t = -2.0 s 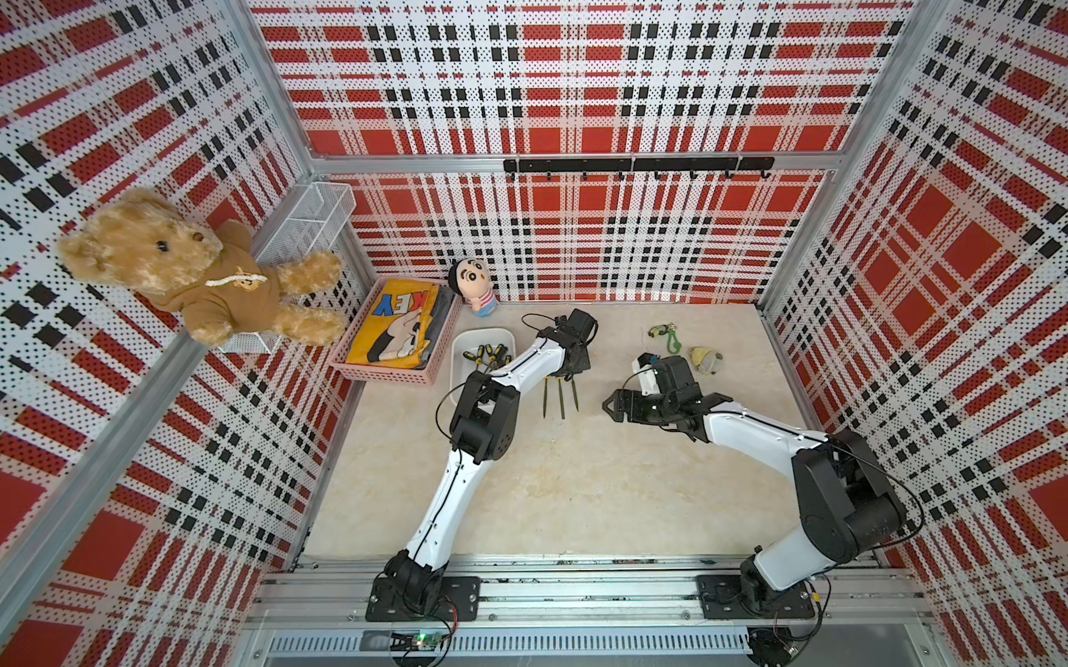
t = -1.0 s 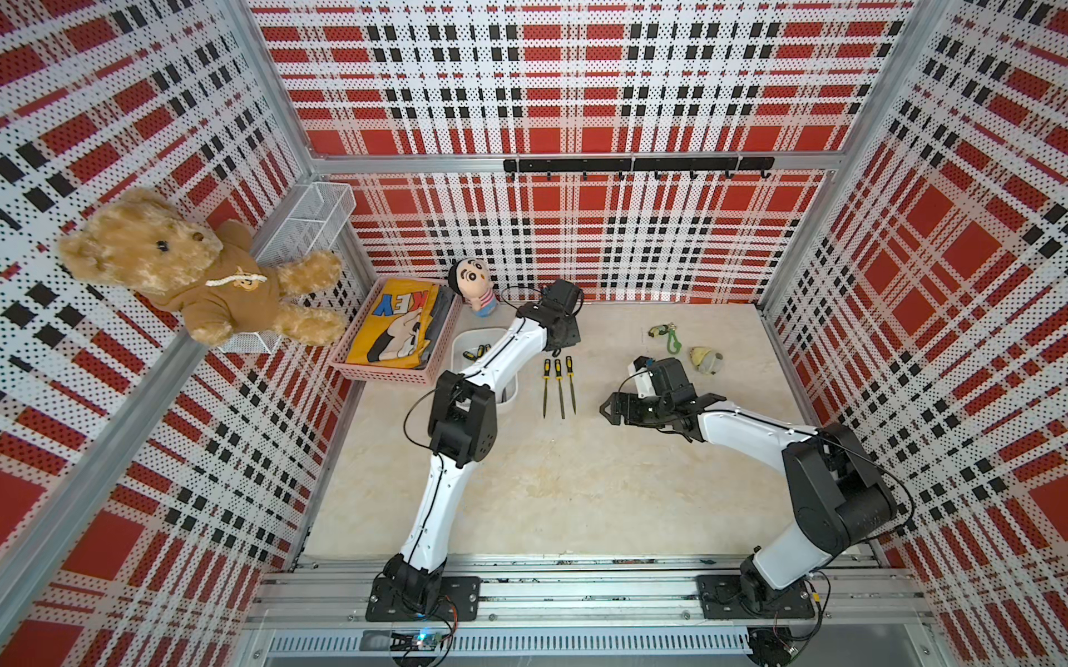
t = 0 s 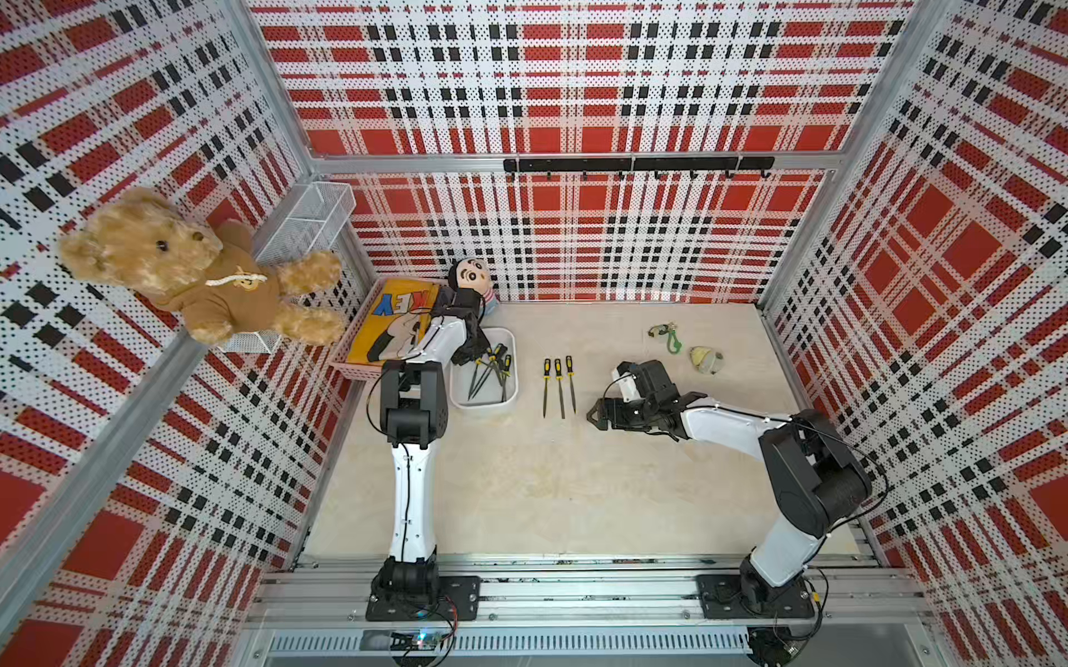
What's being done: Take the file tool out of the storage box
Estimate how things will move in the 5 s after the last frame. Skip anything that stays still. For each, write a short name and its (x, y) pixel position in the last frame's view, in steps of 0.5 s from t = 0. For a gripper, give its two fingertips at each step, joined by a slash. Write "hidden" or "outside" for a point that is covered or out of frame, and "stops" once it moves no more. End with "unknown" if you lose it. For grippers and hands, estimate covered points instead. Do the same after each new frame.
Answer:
file with yellow-black handle: (486, 369) (484, 373) (484, 372) (534, 373) (581, 374) (586, 375) stops
robot's left gripper: (464, 359)/(475, 353) (467, 360)/(473, 357) (467, 350)/(473, 347) (549, 314)/(556, 313) (579, 355)/(586, 354) (582, 361)/(589, 360) (582, 364)/(589, 362) (580, 363)/(589, 361) (565, 315)/(576, 312) (493, 348)/(502, 345) (478, 349)/(487, 345)

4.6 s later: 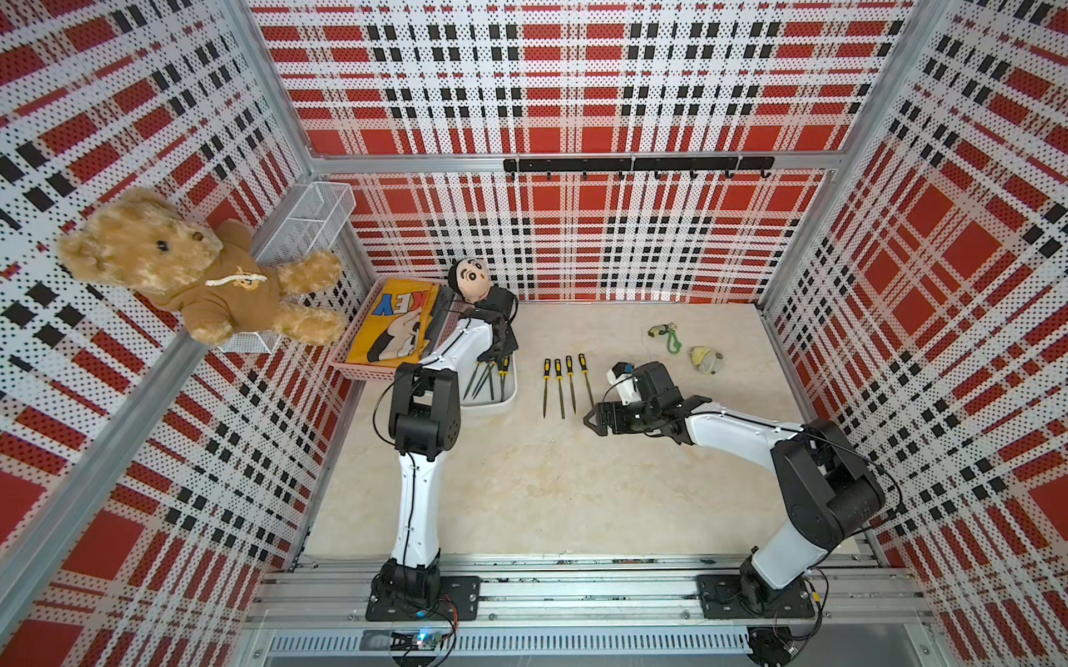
file with yellow-black handle: (487, 372) (487, 372) (487, 372) (487, 372) (506, 382) (507, 383) (509, 383) (507, 382) (527, 367) (555, 371) (565, 372)
file with yellow-black handle: (482, 370) (482, 370) (482, 370) (482, 370) (499, 379) (500, 380) (502, 382) (496, 381) (492, 380) hidden hidden
robot's left gripper: (491, 354)/(501, 350) (477, 351)/(486, 348) (482, 351)/(492, 347) (494, 354)/(505, 351) (509, 367)/(521, 365) (507, 369)/(520, 367) (509, 381)/(522, 379) (507, 382)/(512, 382) (519, 336)/(524, 335) (562, 362)/(567, 362) (573, 350)/(577, 350)
robot's right gripper: (584, 422)/(613, 420) (583, 424)/(612, 422) (582, 423)/(611, 421) (580, 424)/(610, 421) (580, 425)/(610, 422) (579, 425)/(610, 422) (579, 425)/(610, 423) (579, 427)/(610, 424) (585, 414)/(612, 415) (589, 341)/(606, 344) (568, 348)/(586, 353)

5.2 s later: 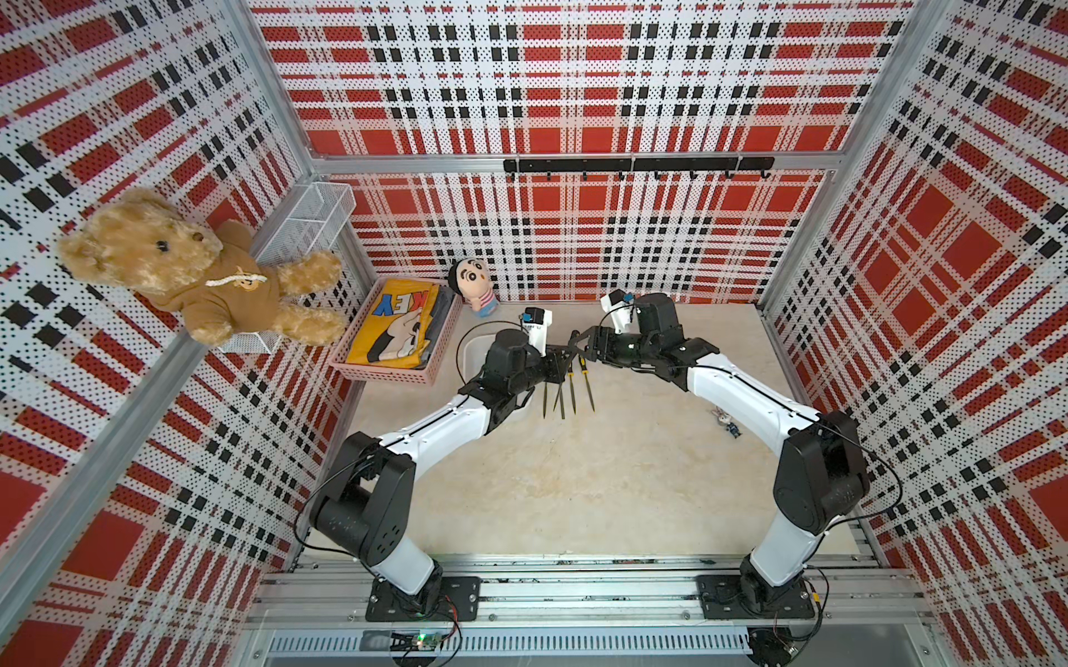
file with yellow-black handle: (566, 372) (574, 372) (584, 369) (612, 385) (602, 385) (596, 385) stops
robot's left gripper: (573, 350)/(578, 351) (583, 355)/(587, 356) (568, 352)/(581, 352) (531, 356)/(545, 355) (531, 362)/(545, 360) (530, 368)/(544, 366) (531, 368)/(545, 366) (529, 370)/(544, 369) stops
robot's right gripper: (568, 345)/(584, 350) (568, 341)/(576, 344) (583, 329)/(589, 331) (602, 356)/(608, 356) (596, 356)/(606, 356) (593, 364)/(611, 365) (587, 365)/(605, 365) stops

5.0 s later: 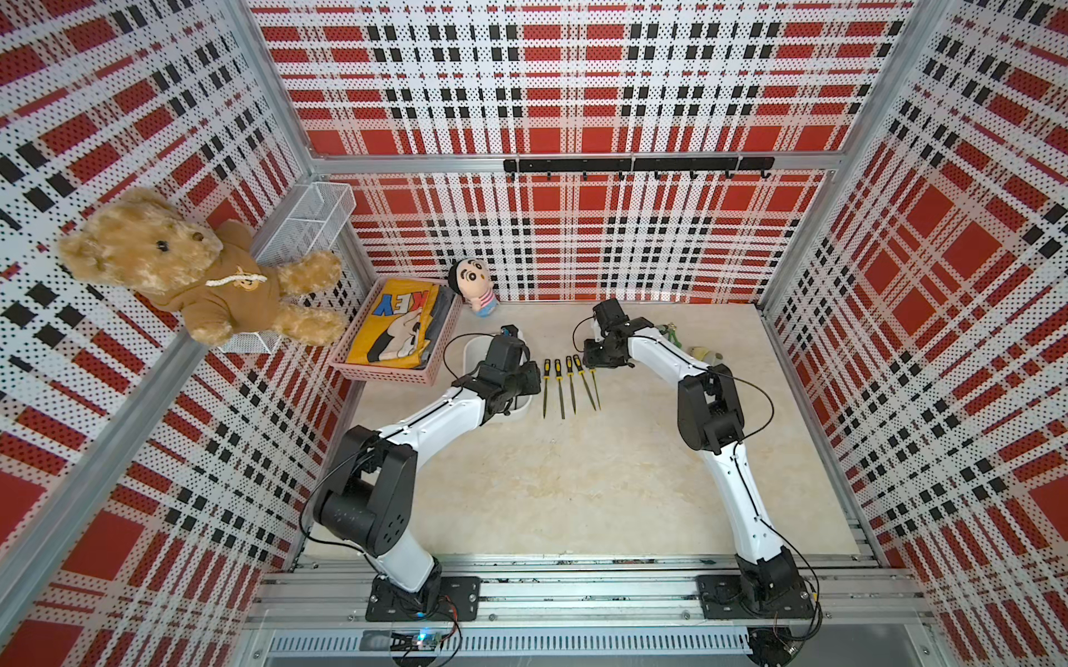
file with yellow-black handle: (517, 382) (517, 382) (519, 382) (520, 381) (521, 375) (545, 361) (610, 366) (614, 374) stops
robot's left gripper: (523, 374)/(538, 373) (509, 356)/(522, 353) (513, 369)/(525, 366) (515, 372)/(528, 369) (512, 371)/(516, 371) (535, 313)/(540, 311) (608, 355)/(612, 354) (610, 357)/(614, 355) (605, 366)/(609, 364) (602, 364)/(609, 361) (599, 358)/(610, 354)
robot's right gripper: (586, 361)/(598, 361) (586, 358)/(609, 359) (607, 371)/(633, 371) (609, 384)/(636, 384) (608, 385)/(634, 386) (627, 359)/(653, 362) (647, 367)/(672, 373) (645, 371)/(670, 377) stops

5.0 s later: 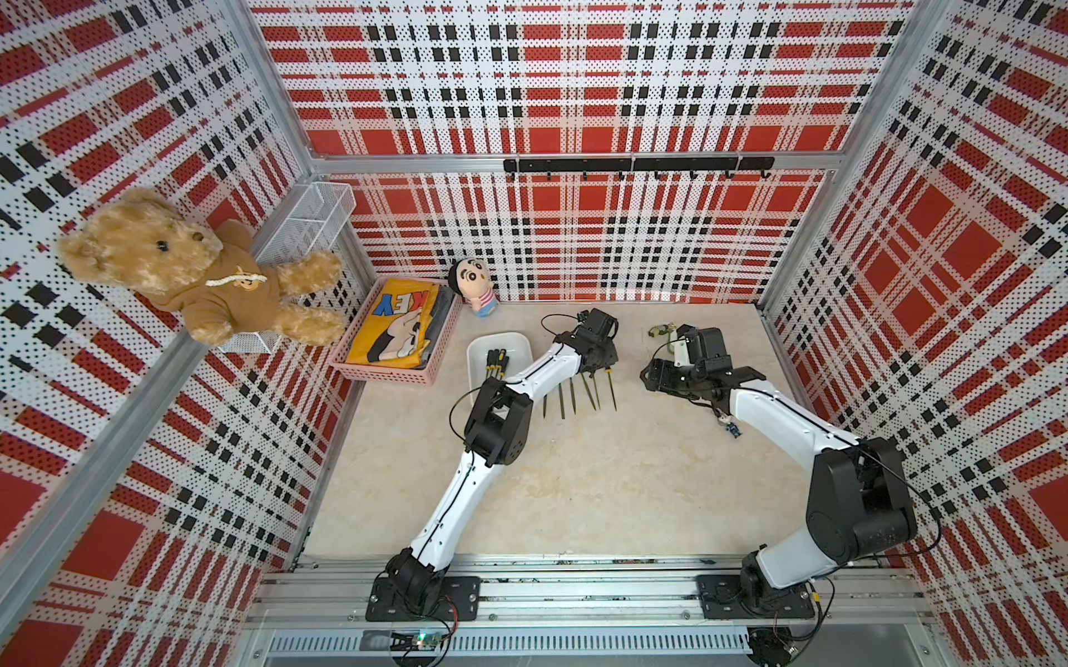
file with yellow-black handle: (499, 380) (499, 380) (499, 380) (498, 380) (498, 380) (503, 380) (513, 375) (569, 351) (618, 371) (624, 377) (625, 381)
robot's left gripper: (599, 358)/(610, 355) (558, 321)/(569, 318) (498, 358)/(508, 355) (496, 370)/(506, 367) (497, 368)/(506, 366) (498, 370)/(507, 368) (503, 368)/(508, 367) (569, 327)/(574, 326) (614, 353)/(619, 352) (620, 362)/(624, 360) (620, 367)/(625, 365)

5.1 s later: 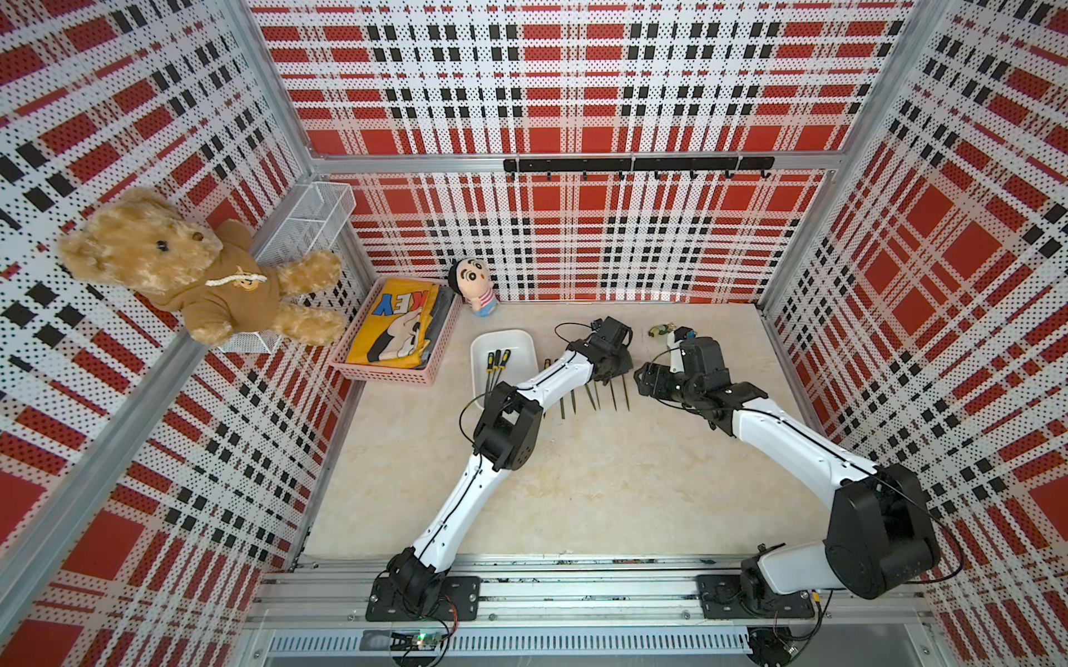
robot's left gripper: (619, 367)/(626, 365) (619, 365)/(628, 362) (572, 318)/(582, 313) (514, 363)/(525, 358) (511, 364)/(522, 359) (509, 371)/(521, 366) stops
robot's right gripper: (634, 376)/(664, 381) (635, 379)/(665, 385) (653, 356)/(655, 357) (639, 352)/(641, 352) (636, 358)/(637, 359) (627, 357)/(629, 358) (618, 358)/(620, 359) (615, 352)/(627, 353) (616, 357)/(629, 357) (616, 367)/(627, 366) (616, 366)/(620, 367)

